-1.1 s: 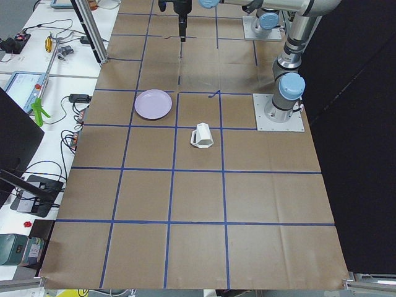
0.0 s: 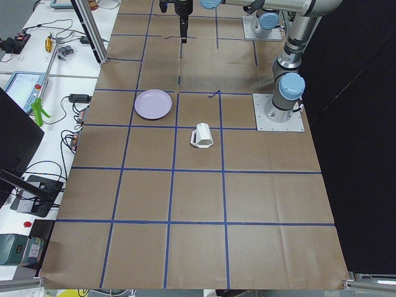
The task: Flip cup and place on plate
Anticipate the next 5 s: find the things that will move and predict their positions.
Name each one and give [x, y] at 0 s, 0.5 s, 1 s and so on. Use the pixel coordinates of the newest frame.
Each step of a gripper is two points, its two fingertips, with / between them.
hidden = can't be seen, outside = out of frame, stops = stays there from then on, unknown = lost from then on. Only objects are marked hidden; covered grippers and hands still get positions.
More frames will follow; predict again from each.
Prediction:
black robot gripper: [184, 41]/[184, 43] [190, 73]/[190, 75] [196, 105]/[196, 107] [202, 132]/[201, 134] [206, 134]/[203, 134] [209, 136]/[205, 135] [210, 136]/[206, 135] [209, 134]/[205, 135] [207, 133]/[204, 134] [205, 131]/[203, 133] [203, 129]/[202, 131]

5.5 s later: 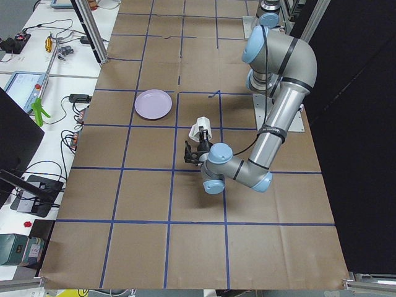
white faceted cup: [201, 129] [189, 113] [177, 96] [164, 86] [151, 82] [148, 85] [149, 91] [149, 97] stops
black robot gripper: [202, 127]/[202, 129] [189, 110]/[189, 112] [177, 93]/[176, 95] [165, 82]/[164, 83] [155, 75]/[154, 76] [152, 77]/[151, 79] [152, 83]/[151, 85] [152, 89]/[150, 91] [155, 81]/[146, 90] [166, 59]/[158, 68] [176, 47]/[173, 52]

